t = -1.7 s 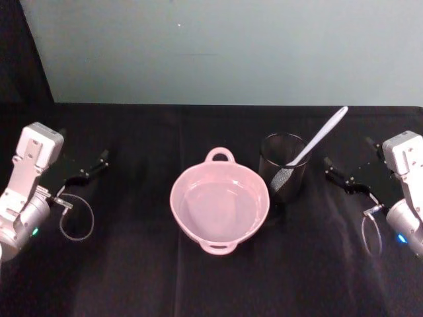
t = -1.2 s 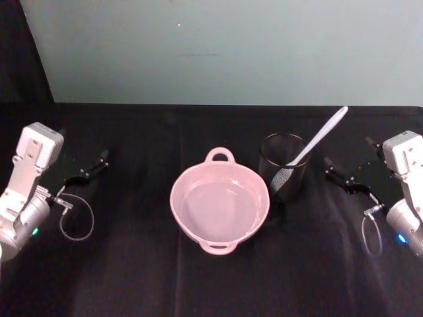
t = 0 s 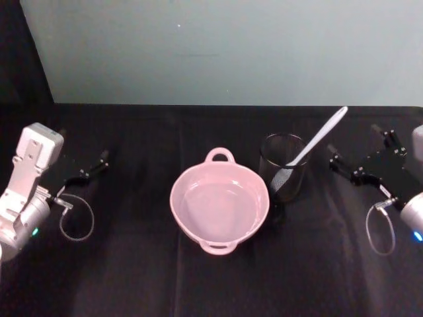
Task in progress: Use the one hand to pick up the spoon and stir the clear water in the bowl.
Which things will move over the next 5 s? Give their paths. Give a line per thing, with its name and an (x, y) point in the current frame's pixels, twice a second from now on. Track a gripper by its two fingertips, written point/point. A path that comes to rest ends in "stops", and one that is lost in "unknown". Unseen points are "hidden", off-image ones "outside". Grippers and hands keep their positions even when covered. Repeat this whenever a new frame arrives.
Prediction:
white plastic spoon: (309, 150) (309, 150) (309, 150) (309, 150) (309, 150) (309, 150) (308, 150) (304, 145) (310, 128) (291, 130) (265, 138)
robot's right gripper: (330, 150)/(371, 129) (325, 133)/(361, 131) (316, 125)/(350, 133) (307, 120)/(340, 130) (306, 120)/(337, 129) (314, 122)/(330, 127) (321, 125)/(325, 126) (315, 119)/(320, 120) (317, 101)/(322, 100) (315, 86)/(320, 83) (274, 73)/(279, 69)

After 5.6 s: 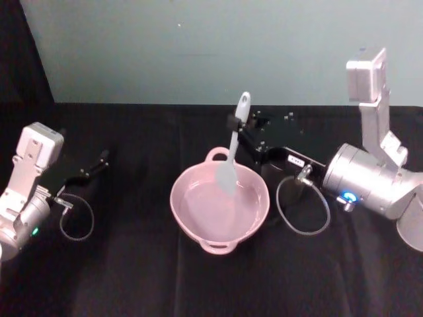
white plastic spoon: (233, 147) (237, 164) (231, 187) (214, 192) (206, 181) (211, 183) (226, 192) (231, 189) (216, 182) (211, 173) (226, 160)
robot's right gripper: (229, 123)/(234, 118) (232, 142)/(236, 138) (230, 166)/(234, 161) (202, 174)/(206, 169) (191, 155)/(195, 151) (196, 156)/(201, 152) (218, 172)/(222, 168) (231, 170)/(235, 166) (213, 164)/(217, 160) (200, 148)/(204, 145) (220, 135)/(225, 131)

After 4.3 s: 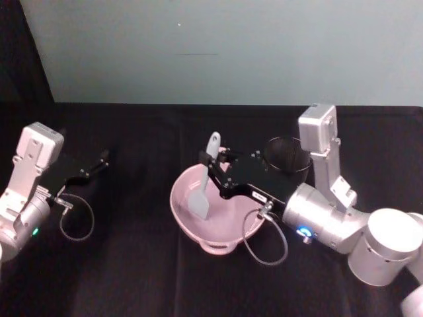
white plastic spoon: (204, 178) (220, 165) (224, 162) (209, 176) (207, 176) (224, 157) (235, 177) (205, 192) (194, 171) (218, 166) (234, 170)
robot's right gripper: (201, 157)/(205, 153) (210, 137)/(215, 134) (230, 146)/(235, 142) (218, 168)/(223, 163) (193, 157)/(198, 153) (217, 135)/(222, 131) (226, 156)/(231, 152) (197, 170)/(202, 166) (186, 148)/(191, 145) (215, 129)/(221, 126) (231, 145)/(237, 142)

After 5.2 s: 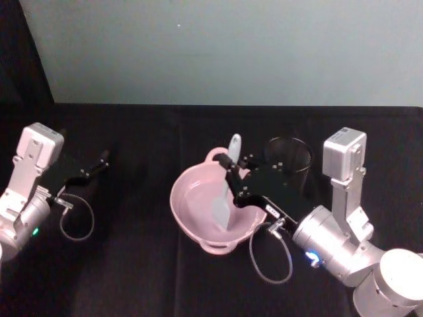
white plastic spoon: (227, 184) (196, 181) (206, 157) (225, 163) (235, 172) (210, 184) (206, 174) (216, 182) (226, 189) (229, 194) (207, 188)
robot's right gripper: (221, 159)/(227, 155) (191, 157)/(196, 153) (199, 132)/(204, 129) (228, 126)/(233, 123) (230, 151)/(236, 148) (200, 158)/(205, 155) (203, 140)/(208, 138) (233, 135)/(239, 132) (240, 160)/(245, 157) (230, 180)/(234, 176) (203, 175)/(208, 171)

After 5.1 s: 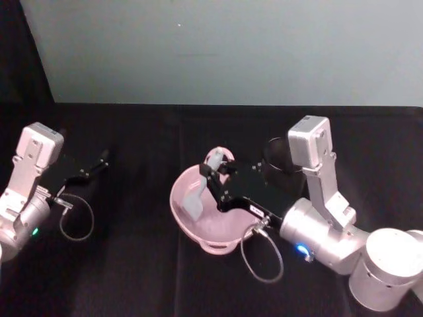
white plastic spoon: (202, 186) (222, 165) (240, 169) (225, 170) (221, 173) (231, 176) (226, 179) (216, 173) (226, 162) (238, 155) (257, 142)
robot's right gripper: (201, 169)/(206, 165) (223, 145)/(228, 142) (241, 160)/(246, 157) (220, 168)/(225, 165) (224, 149)/(229, 146) (245, 152)/(250, 148) (227, 177)/(232, 173) (213, 161)/(219, 158) (227, 148)/(233, 144) (234, 147)/(239, 143) (253, 132)/(258, 128)

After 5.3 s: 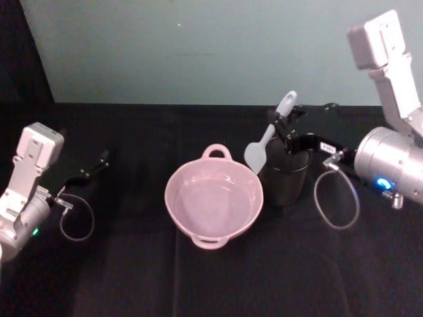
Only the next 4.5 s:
white plastic spoon: (269, 134) (297, 122) (319, 118) (313, 131) (310, 142) (309, 148) (307, 152) (307, 155) stops
robot's right gripper: (272, 116)/(277, 112) (308, 83)/(314, 82) (330, 96)/(336, 97) (325, 108)/(330, 109) (323, 119)/(327, 120) (321, 130)/(325, 131) (319, 135)/(324, 136) (319, 135)/(323, 136) (315, 134)/(325, 136) (307, 131)/(332, 138)

